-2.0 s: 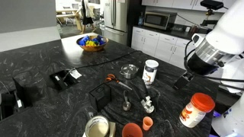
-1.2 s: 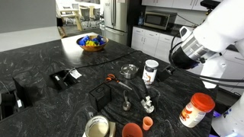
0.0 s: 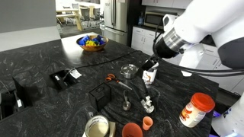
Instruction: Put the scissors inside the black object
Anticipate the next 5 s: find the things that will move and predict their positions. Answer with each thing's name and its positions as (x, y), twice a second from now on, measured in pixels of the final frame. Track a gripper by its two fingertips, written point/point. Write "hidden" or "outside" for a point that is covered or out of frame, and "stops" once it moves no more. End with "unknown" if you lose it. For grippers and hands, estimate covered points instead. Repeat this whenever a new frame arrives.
gripper: (154, 58)/(143, 68) (125, 61)/(117, 71) (119, 61)/(112, 71) (119, 63)/(112, 73) (114, 68)/(110, 80) (112, 72)/(109, 83) (112, 72)/(109, 82) (113, 73)/(109, 82) (113, 70)/(109, 78) (114, 68)/(110, 77) (115, 66)/(110, 74)

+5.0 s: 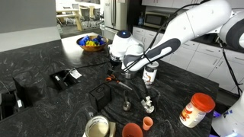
orange-handled scissors: (116, 81) (116, 81) (116, 81) (116, 81) (115, 79) (114, 78) (108, 65) (104, 53) (97, 46) (91, 45) (88, 49)
gripper: (115, 66)/(110, 74) (116, 66)/(111, 74) (117, 67)/(112, 76) (115, 70)/(112, 75) (113, 73)/(113, 74) (112, 71)/(112, 71) (108, 57)/(108, 57) (105, 38)/(104, 39) (100, 32)/(99, 32) (94, 30)/(93, 31) (90, 33)/(89, 33)

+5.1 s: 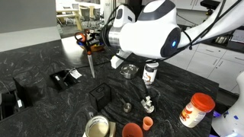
orange-handled scissors: (88, 49) (89, 50) (90, 52) (93, 55) (95, 57) (95, 59) (96, 61) (94, 63) (93, 65) (93, 68) (92, 69)
gripper: (90, 33)/(89, 34) (91, 34)/(90, 35) (94, 36)/(93, 37) (97, 39)/(96, 40) (98, 42)/(97, 42) (98, 47)/(97, 48) (99, 46)/(98, 47) (98, 46)/(97, 47) (96, 49)/(95, 50) (94, 51)/(93, 52) (94, 52)/(93, 53)

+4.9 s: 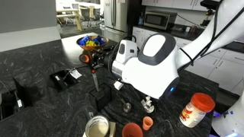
orange-handled scissors: (92, 68) (94, 71) (95, 72) (96, 73) (96, 74) (96, 75) (96, 76) (96, 78) (95, 81) (97, 87) (99, 90)
gripper: (94, 52)/(93, 53) (96, 55)/(95, 56) (97, 56)/(96, 56) (98, 57)/(97, 58) (98, 58)/(97, 59) (99, 57)/(95, 61) (101, 56)/(94, 62) (100, 58)/(95, 62) (102, 59)/(93, 67) (107, 63)/(94, 75) (115, 70)/(104, 82)

